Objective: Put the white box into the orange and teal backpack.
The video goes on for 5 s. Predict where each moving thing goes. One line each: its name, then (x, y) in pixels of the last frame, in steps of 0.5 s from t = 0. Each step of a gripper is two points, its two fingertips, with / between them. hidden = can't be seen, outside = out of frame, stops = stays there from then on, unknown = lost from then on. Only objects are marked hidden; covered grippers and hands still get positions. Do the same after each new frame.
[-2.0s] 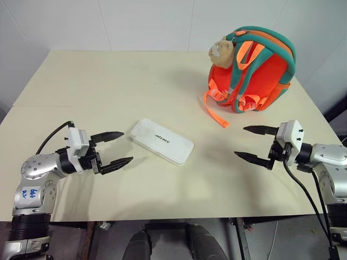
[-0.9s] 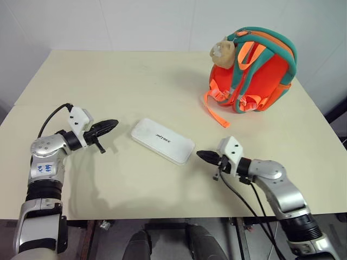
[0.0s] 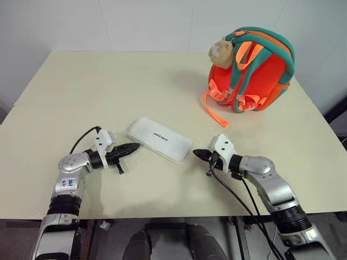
white box: (160, 140) (160, 140) (160, 139) (169, 144) (184, 151) (185, 151) (185, 151) (186, 150) (186, 149) (186, 149) (185, 152)
left gripper: (138, 146)/(140, 145) (124, 118)/(125, 116) (132, 124)/(133, 122) (137, 135)/(138, 133) (150, 152)/(151, 151) (150, 155)/(152, 154) (134, 139)/(141, 148) (143, 142)/(150, 149) (154, 145)/(161, 149) (164, 148)/(171, 150) (171, 151)/(175, 152)
right gripper: (194, 153)/(192, 151) (195, 153)/(194, 152) (187, 156)/(185, 154) (201, 156)/(200, 154) (219, 154)/(217, 152) (219, 154)/(217, 153) (237, 144)/(229, 157) (229, 145)/(221, 158) (221, 147)/(213, 159) (216, 149)/(209, 161) (219, 157)/(211, 171)

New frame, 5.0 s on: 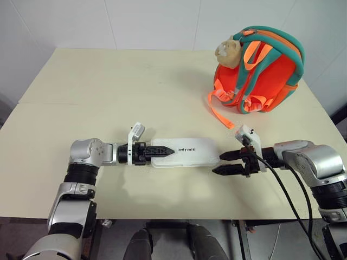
white box: (185, 152) (187, 153) (178, 146) (165, 140) (163, 139) (159, 136) (150, 126) (137, 115) (124, 104) (133, 95) (144, 91)
orange and teal backpack: (258, 71) (258, 71) (258, 71) (256, 69) (247, 67) (237, 67) (229, 72) (224, 90) (218, 107) (217, 115) (220, 116)
tan plush keychain: (227, 54) (227, 54) (227, 54) (224, 53) (216, 50) (204, 52) (192, 62) (192, 83) (191, 104) (189, 111) (190, 113)
left gripper: (171, 151)/(175, 152) (171, 155)/(175, 155) (162, 152)/(166, 152) (152, 149)/(155, 148) (150, 150)/(153, 149) (147, 148)/(150, 147) (138, 140)/(141, 138) (124, 136)/(127, 133) (109, 132)/(112, 128) (117, 122)/(120, 119) (126, 112)/(129, 112)
right gripper: (219, 157)/(211, 171) (225, 157)/(218, 171) (244, 138)/(234, 149) (257, 83)/(239, 92) (233, 76)/(216, 80) (217, 78)/(209, 80) (200, 90)/(195, 88) (211, 110)/(206, 108) (222, 129)/(217, 129) (224, 141)/(219, 141) (225, 146)/(221, 146)

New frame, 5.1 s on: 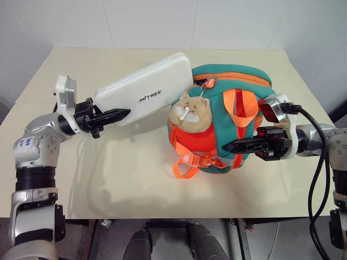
white box: (145, 90) (157, 103) (184, 102) (214, 105) hidden hidden hidden hidden hidden hidden hidden
orange and teal backpack: (221, 116) (223, 119) (224, 118) (224, 120) (224, 120) (218, 121) (219, 120) (217, 120) stops
tan plush keychain: (191, 114) (193, 116) (192, 117) (186, 119) (184, 118) (179, 119) (183, 120) (176, 116) (169, 111) (137, 99) (151, 133)
left gripper: (127, 110)/(131, 110) (137, 108)/(140, 116) (163, 100)/(164, 111) (196, 103)/(193, 115) (193, 101)/(189, 116) (169, 91)/(168, 115) (169, 97)/(162, 124) (167, 99)/(165, 123) (166, 100)/(168, 123) (138, 93)/(140, 107) (152, 129)/(155, 138)
right gripper: (226, 147)/(221, 147) (228, 150)/(223, 151) (227, 151)/(222, 152) (222, 153)/(217, 154) (219, 153)/(214, 153) (216, 154)/(211, 155) (216, 153)/(211, 153) (214, 152)/(209, 153) (212, 152)/(207, 152) (211, 152)/(207, 152) (209, 152)/(204, 152)

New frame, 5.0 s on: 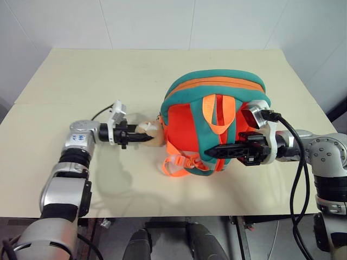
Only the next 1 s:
tan plush keychain: (151, 133) (152, 142) (153, 124)
left gripper: (152, 129)/(155, 138) (146, 133)/(150, 154) (132, 152)/(136, 175)
right gripper: (209, 152)/(204, 152) (222, 142)/(213, 153) (247, 140)/(242, 158)

